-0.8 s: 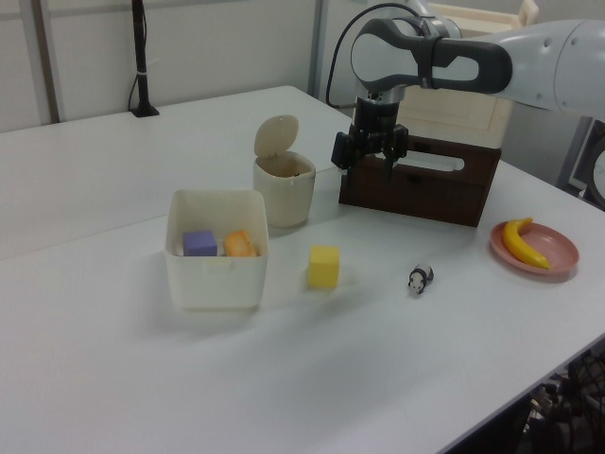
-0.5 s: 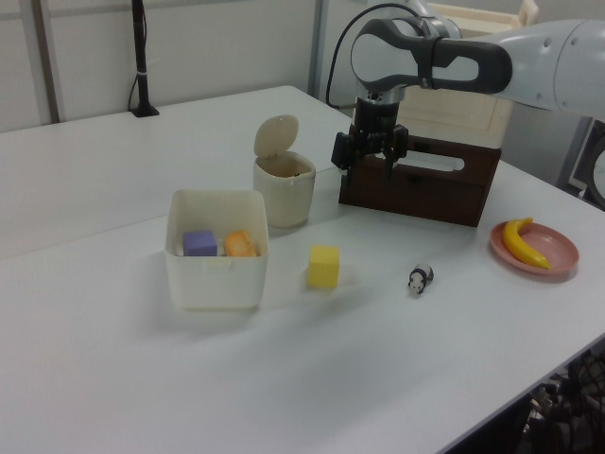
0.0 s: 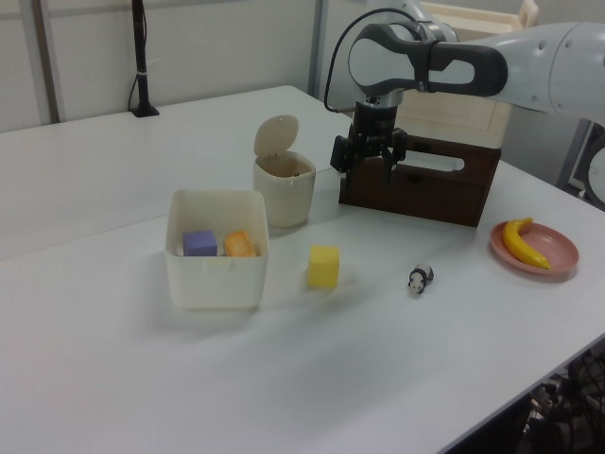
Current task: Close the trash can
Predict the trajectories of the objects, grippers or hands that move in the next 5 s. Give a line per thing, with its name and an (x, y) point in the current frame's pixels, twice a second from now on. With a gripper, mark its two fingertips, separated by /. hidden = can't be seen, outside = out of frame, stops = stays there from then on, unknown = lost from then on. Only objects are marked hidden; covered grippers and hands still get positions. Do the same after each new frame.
cream trash can lid: (276, 136) (276, 136) (276, 136) (276, 136) (277, 137) (278, 140) (283, 152) (285, 165) stops
gripper: (384, 181)/(346, 188) (379, 174)/(343, 180) (338, 136)/(329, 136) (291, 93)/(291, 93) (288, 97)/(287, 97) (282, 120)/(282, 120) (291, 146)/(291, 146) (289, 166)/(289, 166) (300, 134)/(299, 134) (368, 164)/(345, 170) (401, 165)/(370, 174)

